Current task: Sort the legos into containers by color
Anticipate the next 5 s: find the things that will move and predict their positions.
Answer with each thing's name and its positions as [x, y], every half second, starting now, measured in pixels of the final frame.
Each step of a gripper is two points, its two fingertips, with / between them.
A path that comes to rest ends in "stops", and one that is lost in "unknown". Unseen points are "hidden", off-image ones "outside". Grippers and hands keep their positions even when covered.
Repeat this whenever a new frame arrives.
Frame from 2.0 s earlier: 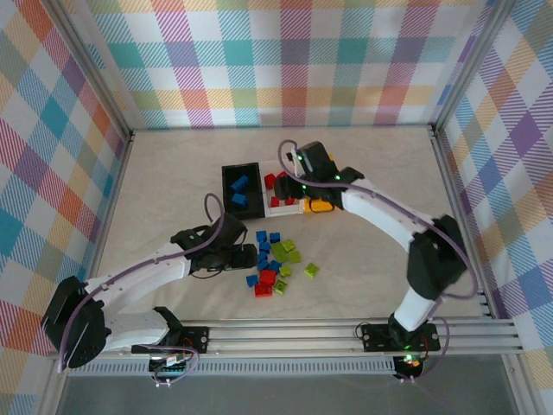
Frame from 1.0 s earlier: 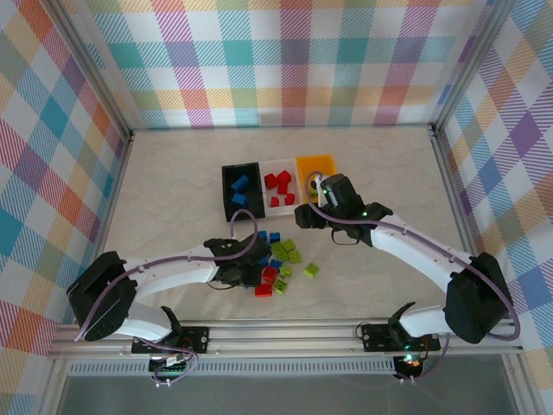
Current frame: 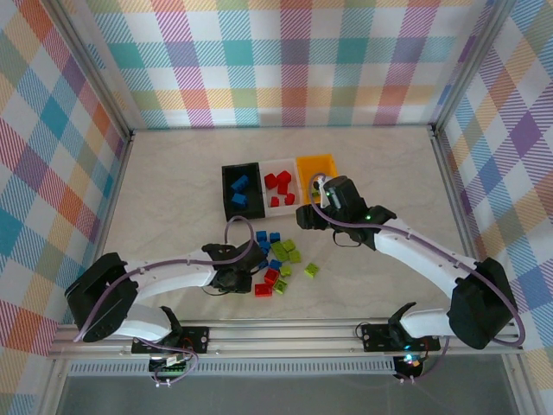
green lego brick: [311, 270] [311, 270] [311, 270] [311, 270] hidden hidden hidden hidden [308, 182] stops
robot's left gripper: [232, 283]/[242, 283] [230, 216]/[240, 214] [234, 189]/[246, 187] [234, 182]/[265, 175] [224, 242]/[253, 234] [214, 258]/[242, 248] [212, 260]/[241, 250] [215, 264]/[245, 256] [238, 261]/[265, 262] [256, 270]/[274, 277] [261, 271]/[270, 274]
robot's right gripper: [300, 214]/[318, 211] [302, 219]/[320, 217] [305, 223]/[323, 220] [305, 250]/[324, 247] [303, 275]/[321, 270] [309, 271]/[318, 268] [311, 196]/[320, 195] [305, 178]/[321, 180] [300, 193]/[318, 192] [316, 214]/[335, 213] [318, 216]/[337, 214]

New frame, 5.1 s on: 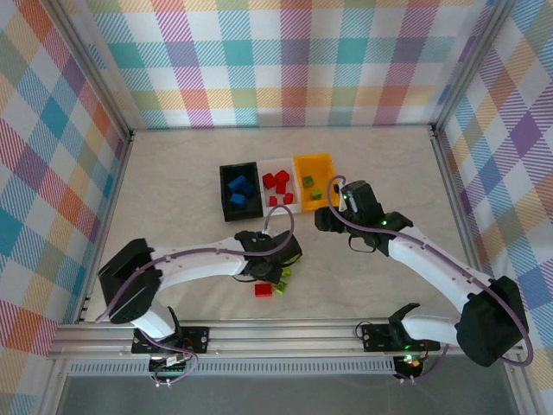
red lego brick: hidden hidden [272, 187] [275, 193] [278, 200] stops
robot's left gripper: [262, 267]/[270, 270] [250, 202]/[259, 201] [272, 173]/[280, 173] [263, 172]/[295, 168] [208, 227]/[239, 221] [187, 236]/[220, 228] [183, 236]/[216, 227] [182, 236]/[215, 227] [184, 239]/[217, 230] [206, 247]/[237, 240] [233, 257]/[259, 255]
robot's right gripper: [318, 216]/[338, 215] [319, 218]/[338, 217] [320, 223]/[339, 222] [306, 237]/[325, 234] [261, 281]/[275, 269] [248, 291]/[261, 277] [257, 308]/[267, 292] [260, 300]/[265, 291] [271, 235]/[279, 230] [272, 182]/[281, 180] [274, 185]/[291, 183]

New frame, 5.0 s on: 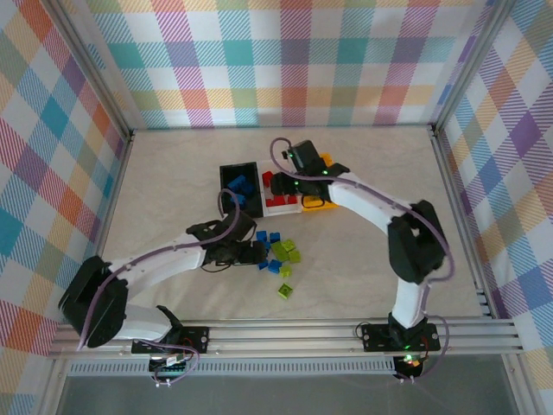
blue lego brick: [263, 264] [263, 264] hidden hidden hidden hidden [241, 188] [241, 188] hidden hidden hidden
robot's left gripper: [234, 257]/[259, 255] [257, 260]/[274, 261] [259, 259]/[267, 260] [247, 242]/[254, 242] [236, 188]/[243, 186] [235, 190]/[260, 187] [252, 249]/[270, 250] [254, 252]/[265, 253] [249, 240]/[258, 240] [231, 185]/[239, 183] [227, 185]/[249, 181]
robot's right gripper: [275, 186]/[291, 184] [297, 210]/[314, 208] [301, 212]/[318, 209] [301, 211]/[318, 209] [303, 215]/[320, 213] [303, 214]/[322, 213] stops

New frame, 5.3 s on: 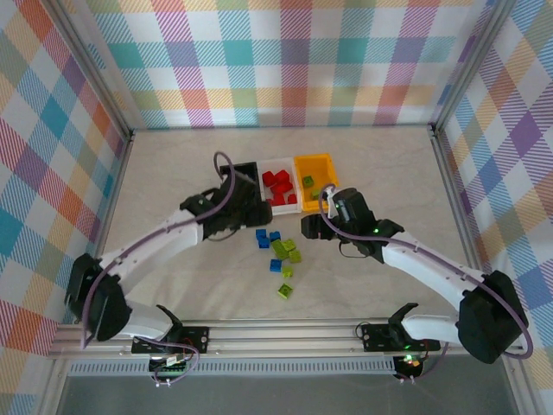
green lego brick: [284, 291] hidden hidden hidden hidden [310, 188] [312, 189] [313, 190] [314, 190] hidden [315, 189]
green lego brick: [287, 271] hidden hidden hidden [287, 271] [287, 271] hidden hidden hidden hidden [308, 184]
robot's left gripper: [238, 216]/[264, 212] [215, 249]/[246, 243] [211, 252]/[242, 245] [210, 252]/[241, 244] [212, 253]/[243, 246] [218, 258]/[248, 251] [218, 257]/[248, 250] [214, 256]/[244, 248] [213, 258]/[243, 250] [220, 258]/[250, 252] [237, 259]/[267, 257]
robot's right gripper: [303, 224]/[322, 222] [281, 290]/[298, 281] [277, 297]/[292, 284] [280, 290]/[288, 283] [303, 198]/[313, 196] [303, 175]/[320, 176] [288, 222]/[307, 218] [279, 272]/[297, 264] [280, 271]/[291, 267] [290, 237]/[298, 235] [305, 174]/[315, 175]

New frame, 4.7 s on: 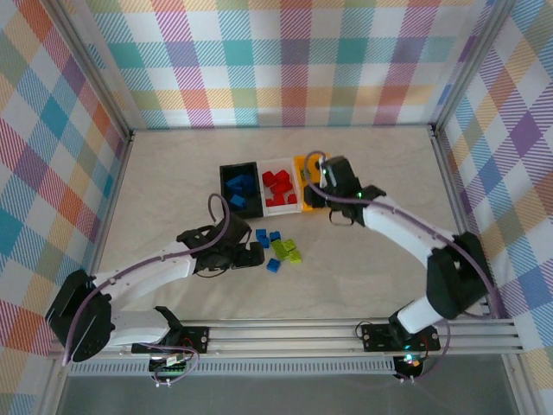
blue lego brick: [273, 265] [273, 265] hidden hidden hidden hidden [245, 194] stops
green lego brick: [295, 256] [295, 256] [295, 256] [295, 256] [295, 256] [295, 256] hidden hidden hidden [309, 185] hidden
robot's left gripper: [227, 260]/[257, 256] [245, 259]/[274, 258] [261, 262]/[282, 266] [263, 258]/[272, 260] [237, 192]/[247, 191] [230, 188]/[255, 186] [231, 196]/[263, 191] [209, 246]/[239, 238] [211, 247]/[242, 240] [216, 251]/[247, 244] [233, 246]/[260, 242]
robot's right gripper: [307, 194]/[314, 194] [301, 174]/[316, 175] [312, 179]/[329, 180] [316, 185]/[333, 186] [316, 205]/[333, 206] [301, 234]/[319, 232] [288, 261]/[304, 255] [288, 256]/[297, 251] [301, 240]/[309, 237] [310, 172]/[319, 171] [303, 170]/[321, 170]

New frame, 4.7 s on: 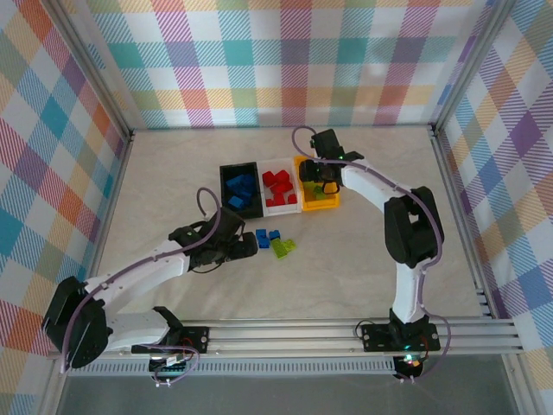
blue lego brick: [264, 243] [264, 243] hidden hidden [244, 192] hidden [247, 200] stops
robot's left gripper: [219, 252]/[250, 245] [244, 241]/[267, 238] [258, 242]/[268, 241] [236, 209]/[245, 207] [232, 186]/[244, 183] [228, 185]/[258, 176] [207, 237]/[237, 227] [207, 240]/[236, 229] stops
robot's right gripper: [304, 173]/[320, 172] [305, 183]/[322, 181] [314, 204]/[332, 202] [316, 213]/[334, 211] [311, 219]/[330, 217] [285, 233]/[303, 228] [276, 235]/[292, 230] [281, 242]/[294, 238] [291, 246]/[301, 242] [295, 245]/[302, 242] [313, 177]/[321, 176]

